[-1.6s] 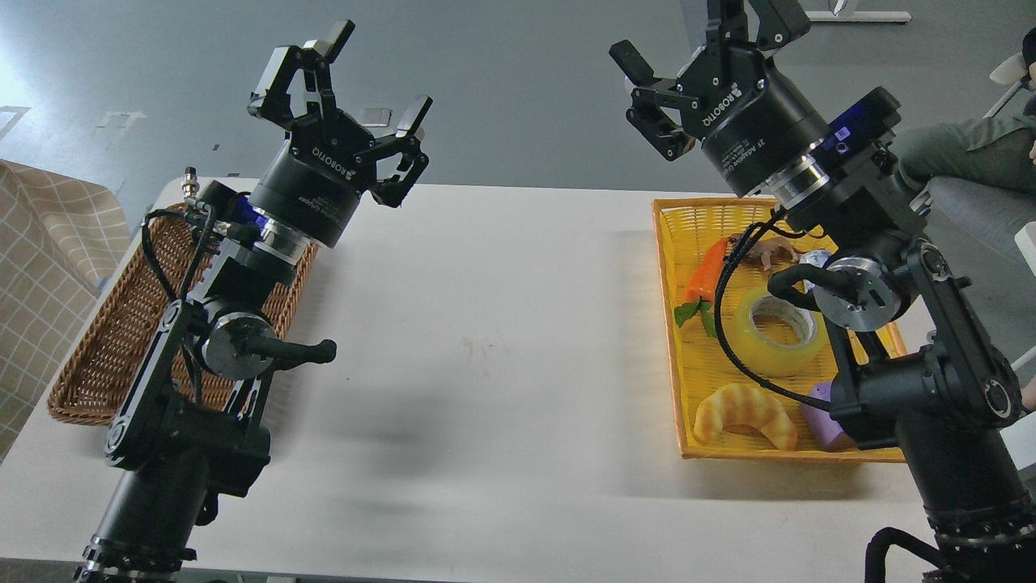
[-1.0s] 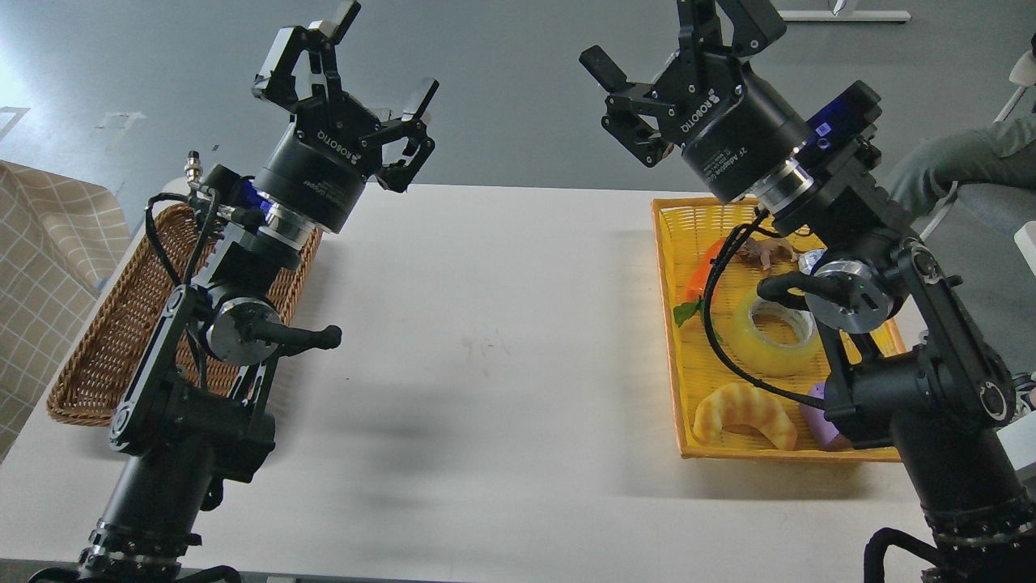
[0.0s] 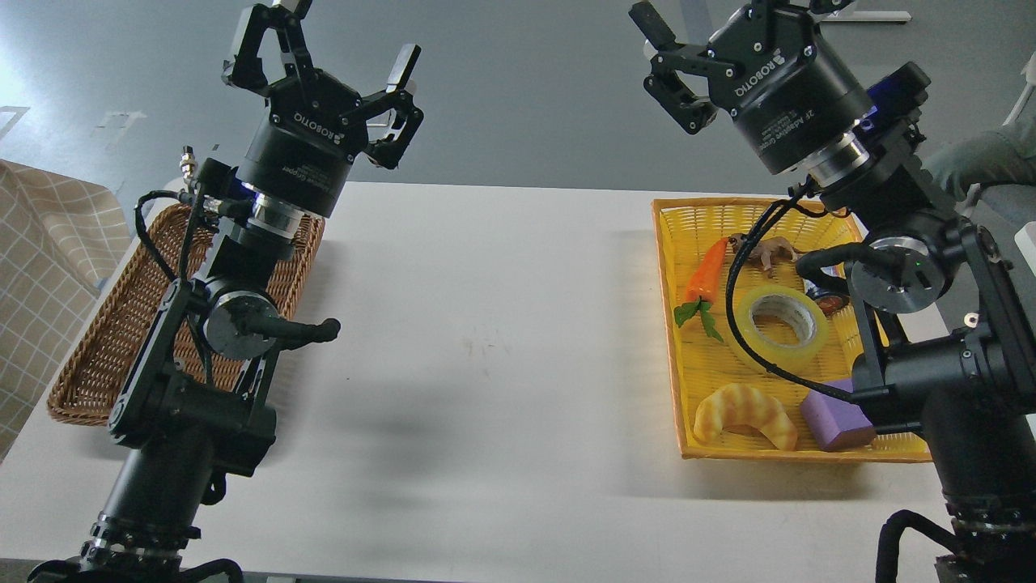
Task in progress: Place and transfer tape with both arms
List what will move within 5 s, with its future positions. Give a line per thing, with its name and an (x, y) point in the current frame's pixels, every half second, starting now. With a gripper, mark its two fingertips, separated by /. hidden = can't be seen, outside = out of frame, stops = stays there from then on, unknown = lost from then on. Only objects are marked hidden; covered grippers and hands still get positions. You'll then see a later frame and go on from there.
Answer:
robot's left gripper: outside/(406, 42) outside/(440, 69) outside/(445, 54) outside/(434, 54) outside/(441, 48) outside/(441, 59) stops
robot's right gripper: outside outside/(641, 13) outside/(645, 24) outside/(639, 51) outside/(646, 36) outside/(644, 35) outside/(691, 60) (734, 77)/(771, 108) (837, 116)/(885, 141) (860, 162)/(921, 177) (807, 229)/(873, 243)

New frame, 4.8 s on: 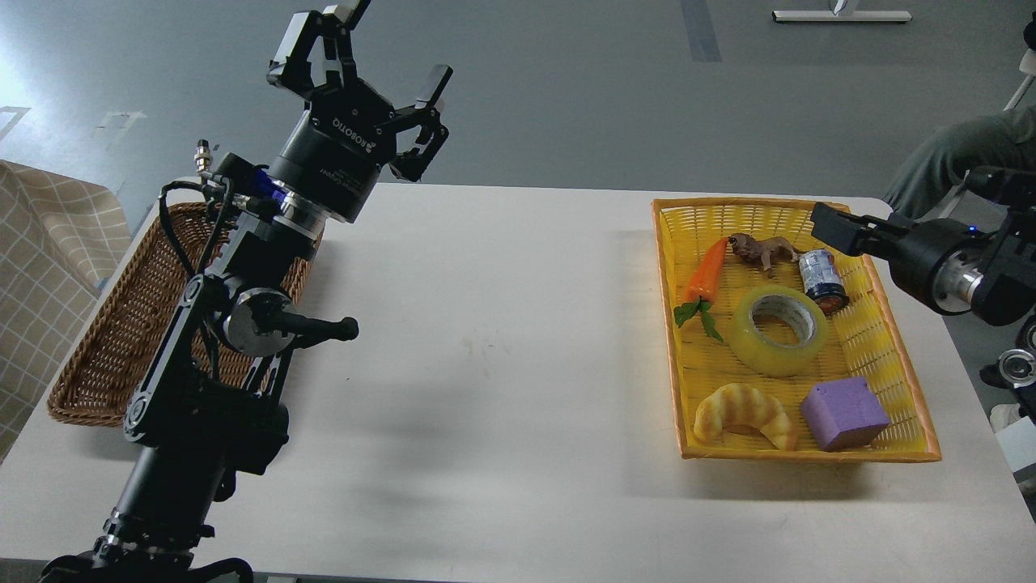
yellow tape roll: (779, 330) (779, 330) (779, 330) (779, 330) (779, 330) (775, 329) (770, 328) (780, 300) (738, 210) (585, 175) (503, 278)
robot's left gripper: outside/(439, 63) outside/(440, 67) outside/(442, 69) outside/(435, 66) outside/(435, 67) outside/(429, 67) outside/(422, 66) outside/(421, 68) outside/(421, 69) outside/(416, 67) outside/(411, 65)
robot's right gripper: (813, 211)/(880, 222) (812, 262)/(877, 277) (796, 297)/(856, 310) (789, 305)/(851, 310) (785, 320)/(841, 324) (788, 321)/(816, 323) (781, 325)/(799, 327) (812, 316)/(815, 316) (825, 168)/(825, 168) (599, 156)/(599, 156) (528, 266)/(529, 266)

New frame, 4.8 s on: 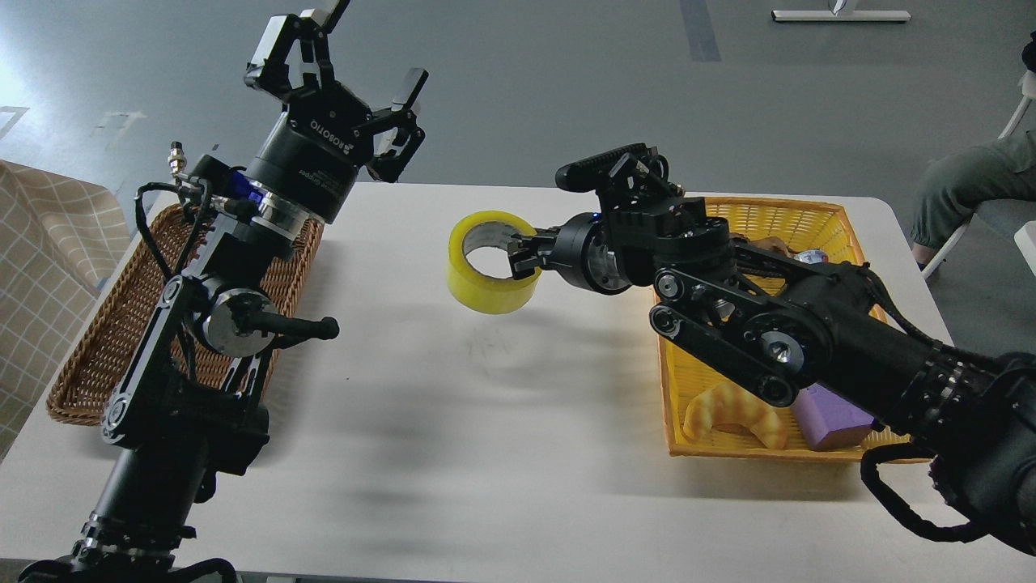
yellow tape roll: (494, 262) (518, 304) (518, 322) (518, 336) stops
robot's left gripper: outside/(414, 66) outside/(408, 64) outside/(406, 62) outside/(402, 60) outside/(393, 67) (317, 2)/(389, 73) (319, 7)/(389, 77) outside/(399, 67) (405, 3)/(410, 62) (509, 197)/(454, 190) (522, 265)/(468, 253)
robot's right gripper: (521, 243)/(521, 243) (542, 285)/(542, 284) (540, 301)/(543, 300) (520, 309)/(561, 299) (497, 284)/(555, 277) (493, 177)/(555, 187) (573, 25)/(579, 102) outside/(674, 30) outside/(687, 43) outside/(695, 48) outside/(706, 37)

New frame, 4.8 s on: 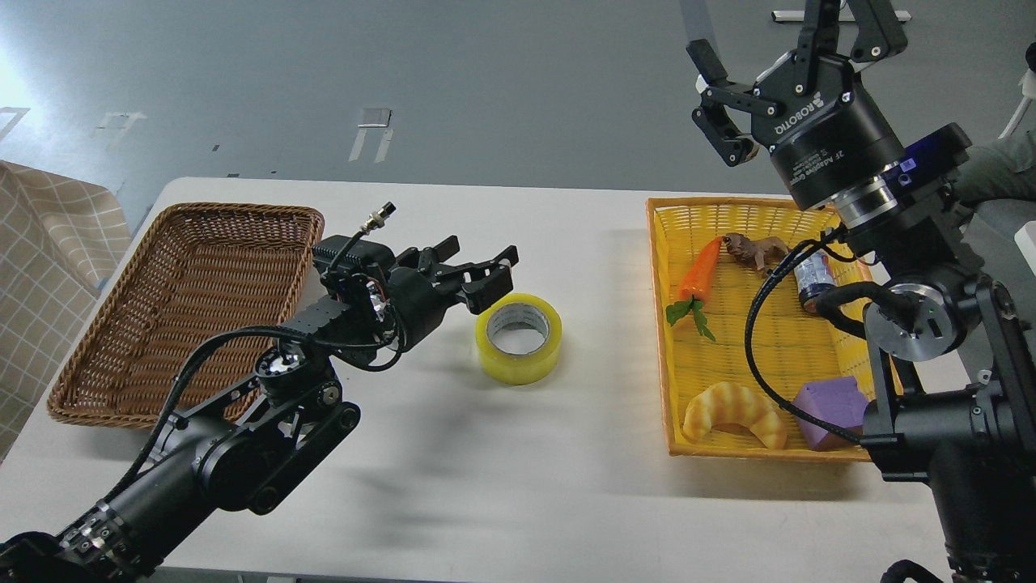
yellow tape roll: (518, 338) (518, 338) (518, 338) (518, 338) (518, 338) (506, 336) (498, 325) (505, 323) (501, 271) (340, 181) (195, 237)
robot's left gripper: (513, 249)/(459, 240) (529, 289)/(476, 275) (538, 311)/(486, 292) (534, 315)/(486, 293) (510, 317)/(467, 298) (488, 318)/(460, 304) (493, 309)/(477, 300) (491, 303)/(485, 300) (491, 241)/(486, 238) (333, 140)/(326, 136) (147, 221)/(137, 217)
robot's right gripper: outside/(700, 35) outside/(714, 20) outside outside outside outside/(748, 5) outside/(748, 32) outside/(754, 42) outside/(752, 48) outside/(747, 53) outside/(729, 67)

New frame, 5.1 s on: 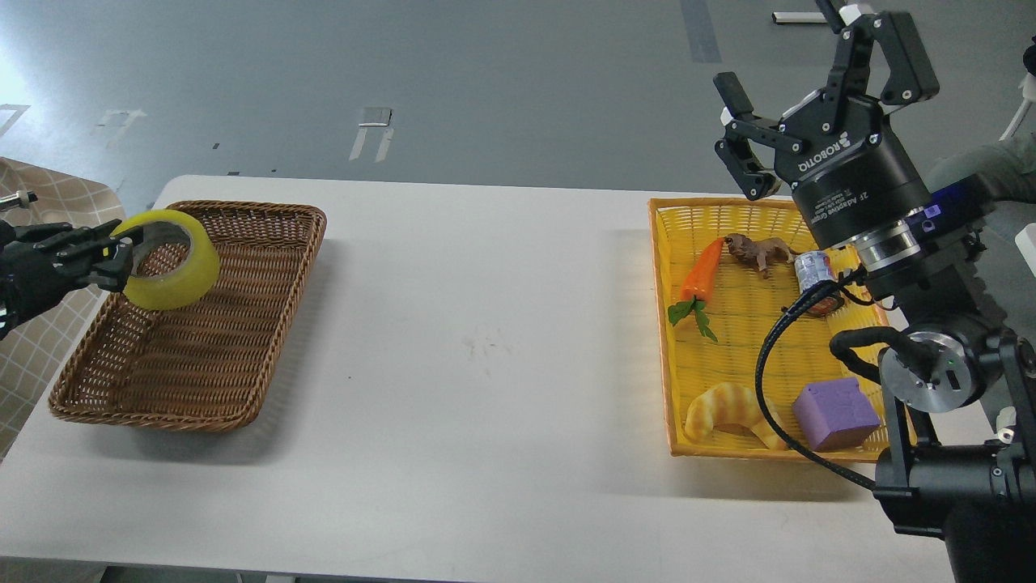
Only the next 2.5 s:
yellow tape roll: (165, 259) (184, 290) (209, 302) stops
robot's left gripper: (131, 238)/(121, 235) (156, 266)/(144, 263) (186, 273)/(129, 263) (166, 177)/(112, 188) (261, 34)/(271, 93) outside
robot's right gripper: outside/(726, 68) outside/(723, 81) (814, 3)/(723, 85) (812, 6)/(723, 87) (815, 14)/(741, 95) outside/(714, 61)

